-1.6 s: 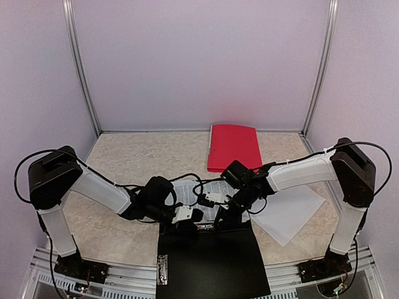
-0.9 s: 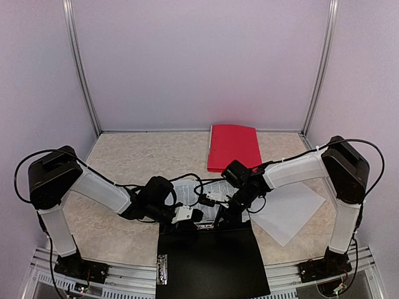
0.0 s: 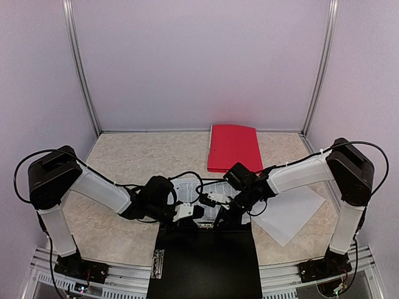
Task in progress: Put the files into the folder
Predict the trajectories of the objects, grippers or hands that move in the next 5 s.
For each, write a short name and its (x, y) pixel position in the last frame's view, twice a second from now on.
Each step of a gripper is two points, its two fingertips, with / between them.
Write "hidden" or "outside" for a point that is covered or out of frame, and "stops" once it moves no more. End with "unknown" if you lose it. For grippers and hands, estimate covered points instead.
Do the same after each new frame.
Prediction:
black clip folder: (206, 240) (203, 239) (199, 237) (195, 235) (192, 234) (192, 234) (196, 233) (197, 232) stops
printed paper sheets: (208, 201) (208, 200) (207, 199) (205, 197) (202, 196) (202, 195) (199, 194) (195, 193) stops
robot's left gripper: (196, 227)/(196, 227) (196, 226)/(196, 226) (192, 222)/(192, 223) (189, 220)/(189, 221) (186, 219)/(186, 219) (186, 218)/(186, 218) stops
robot's right gripper: (216, 228)/(217, 227) (216, 228)/(217, 227) (213, 227)/(214, 226) (210, 228)/(210, 226) (207, 226)/(208, 225) (206, 223)/(206, 222) (204, 220)/(205, 219) (204, 219)/(206, 215) (198, 211)/(206, 205) (193, 206)/(199, 203) (193, 207)/(198, 204)

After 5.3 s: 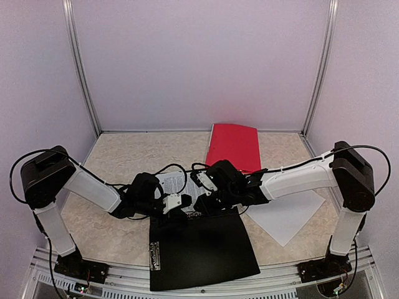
robot's right gripper: (195, 208)/(197, 206) (199, 206)/(199, 206) (202, 207)/(202, 207) (202, 208)/(202, 208) (203, 209)/(203, 209) (204, 210)/(204, 210) (204, 212)/(204, 212) (205, 212)/(205, 212) (205, 213)/(205, 213) (205, 212)/(205, 212) (206, 217)/(208, 215)

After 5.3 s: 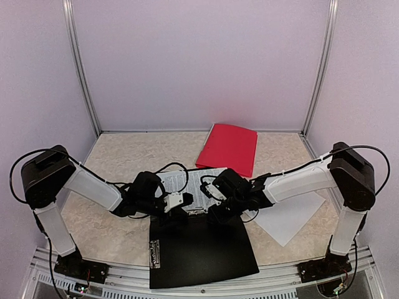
black clip folder: (197, 229) (197, 229) (197, 229) (197, 229) (197, 229) (196, 228) (195, 227) (188, 219) (183, 213) (181, 210) (181, 210)
printed paper sheets: (192, 191) (190, 190) (190, 190) (190, 190) (190, 190) (188, 189) (185, 188) (167, 186) (158, 183) stops
red folder: (228, 149) (228, 149) (228, 149) (228, 149) (228, 149) (228, 149) (226, 150) (218, 152) stops
blank white sheet: (284, 208) (284, 208) (284, 208) (284, 208) (284, 208) (278, 207) (271, 204) (254, 188) (251, 185) stops
robot's left gripper: (185, 214)/(185, 214) (185, 207)/(186, 214) (175, 193)/(181, 218) (143, 185)/(163, 199) (133, 197)/(158, 197) (139, 209)/(162, 207) (143, 208)/(166, 205) (131, 215)/(154, 211) (128, 212)/(150, 209) (125, 213)/(148, 209) (137, 205)/(160, 204)
robot's right gripper: (208, 219)/(212, 216) (210, 208)/(217, 204) (202, 207)/(209, 203) (201, 211)/(207, 206) (219, 209)/(233, 201) (228, 217)/(242, 210) (215, 202)/(226, 195) (196, 191)/(205, 183) (185, 177)/(195, 166) (217, 185)/(231, 175) (241, 216)/(260, 210)

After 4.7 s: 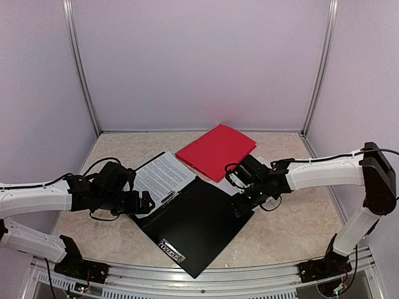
black clip folder: (181, 210) (181, 210) (181, 210) (180, 210) (173, 208) (174, 205) (177, 202) (181, 202) stops
printed paper sheets: (156, 183) (156, 183) (156, 183) (156, 183) (149, 183) (144, 188) (142, 193) (145, 197) stops
robot's left gripper: (131, 207)/(154, 205) (141, 202)/(164, 202) (142, 202)/(165, 202) (142, 202)/(165, 202) (140, 200)/(163, 200) (141, 199)/(164, 202) (153, 200)/(173, 208) (184, 210)/(192, 230) (204, 223)/(204, 243) (207, 227)/(206, 242) (205, 230)/(205, 240)
robot's right gripper: (230, 209)/(246, 200) (244, 217)/(262, 215) (242, 211)/(254, 214) (245, 211)/(250, 214) (241, 197)/(241, 197) (237, 178)/(237, 178) (238, 163)/(240, 161) (243, 163)/(256, 156) (241, 210)/(249, 207) (225, 222)/(231, 220) (225, 232)/(230, 231)

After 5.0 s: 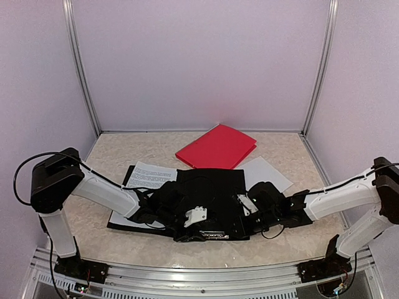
printed paper sheets: (145, 196) (145, 196) (145, 196) (145, 194) (145, 194) (144, 194) (142, 195) (141, 196) (136, 202) stops
robot's left gripper: (205, 230)/(205, 240) (206, 232)/(205, 239) (206, 232)/(206, 240) (206, 232)/(206, 240) (206, 233)/(205, 240) (205, 234)/(205, 240) (205, 234)/(205, 240) (205, 232)/(204, 245) (206, 215)/(206, 243) (190, 208)/(196, 235) (183, 203)/(194, 229)
robot's right gripper: (225, 232)/(230, 231) (224, 235)/(229, 234) (226, 237)/(229, 236) (226, 238)/(226, 237) (225, 239)/(225, 239) (225, 237)/(225, 237) (226, 234)/(226, 234) (224, 227)/(224, 227) (216, 226)/(218, 226) (205, 222)/(212, 219) (211, 225)/(222, 220)

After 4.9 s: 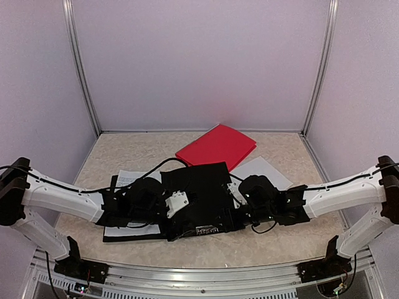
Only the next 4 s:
blank white sheet: (251, 184) (251, 184) (251, 184) (251, 184) (251, 184) (251, 184) (249, 185) (246, 185) (243, 184)
robot's left gripper: (185, 204)/(194, 230) (175, 194)/(189, 219) (164, 187)/(181, 210) (146, 178)/(167, 193) (154, 177)/(176, 190) (160, 182)/(181, 194) stops
robot's right gripper: (210, 222)/(222, 218) (206, 232)/(215, 228) (192, 232)/(201, 228) (180, 236)/(193, 228) (239, 176)/(256, 176) (280, 177)/(297, 180) (282, 181)/(296, 184) (281, 177)/(287, 179) (284, 178)/(284, 178)

